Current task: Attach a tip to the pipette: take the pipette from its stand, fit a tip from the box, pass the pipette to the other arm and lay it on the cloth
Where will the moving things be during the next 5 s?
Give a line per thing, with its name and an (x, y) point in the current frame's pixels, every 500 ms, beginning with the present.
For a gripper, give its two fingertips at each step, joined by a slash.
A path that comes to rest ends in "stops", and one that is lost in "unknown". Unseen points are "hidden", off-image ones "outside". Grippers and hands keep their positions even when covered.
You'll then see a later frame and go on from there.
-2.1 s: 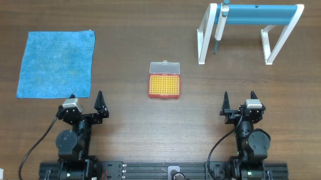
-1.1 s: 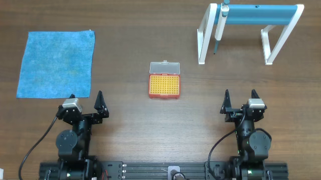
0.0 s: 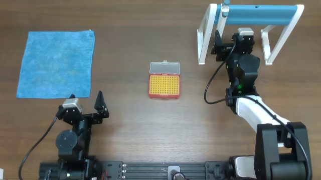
white and blue pipette: (221, 24) (221, 24) (224, 25) (227, 26) (205, 38) (175, 53) (157, 63) (158, 64) (159, 64) (163, 58) (169, 50)
yellow pipette tip: (161, 82) (161, 82) (161, 82) (161, 82) hidden hidden hidden hidden hidden hidden (166, 98)
left gripper: (73, 94)/(100, 91) (73, 94)/(100, 91) (73, 94)/(100, 91) (73, 94)/(100, 91) (73, 94)/(100, 91) (73, 94)/(100, 91) (73, 94)/(100, 91) (73, 94)/(100, 91) (73, 94)/(100, 91) (80, 94)/(104, 91) (93, 94)/(111, 93)
right gripper: (217, 30)/(243, 29) (215, 28)/(238, 27) (216, 28)/(234, 28) (218, 31)/(232, 30) (196, 43)/(208, 42) (167, 57)/(179, 55) (150, 66)/(161, 63) (151, 67)/(162, 64) (151, 67)/(163, 64) (153, 65)/(163, 64) (157, 61)/(162, 62)

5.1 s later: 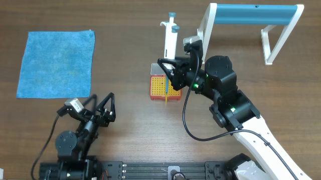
white and blue pipette: (170, 48) (161, 69) (138, 68) (114, 68) (90, 66) (64, 58) (52, 54) (57, 56) stops
yellow pipette tip: (166, 98) (167, 120) (151, 114) (135, 108) (123, 103) hidden hidden hidden (56, 91) stops
left gripper: (95, 94)/(113, 93) (122, 69)/(126, 66) (113, 66)/(116, 63) (103, 63)/(107, 60) (90, 59)/(94, 57) (61, 51)/(68, 50) (48, 46)/(57, 47) (46, 33)/(56, 32) (40, 64)/(63, 64) (44, 140)/(83, 142) (42, 122)/(81, 120)
right gripper: (158, 60)/(162, 62) (152, 82)/(156, 82) (166, 78)/(170, 78) (180, 74)/(185, 75) (190, 71)/(195, 73) (183, 70)/(188, 72) (179, 69)/(184, 71) (194, 68)/(208, 69) (227, 89)/(256, 88) (242, 123)/(272, 124) (241, 123)/(271, 125)

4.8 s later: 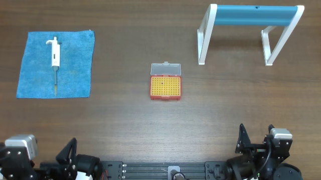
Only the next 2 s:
left gripper: (33, 139)/(75, 138) (54, 95)/(89, 93) (69, 90)/(99, 88) (72, 91)/(101, 89) (72, 91)/(101, 89)
right gripper: (241, 123)/(271, 125) (241, 123)/(271, 125) (241, 123)/(271, 125) (238, 94)/(267, 96) (233, 90)/(260, 90)

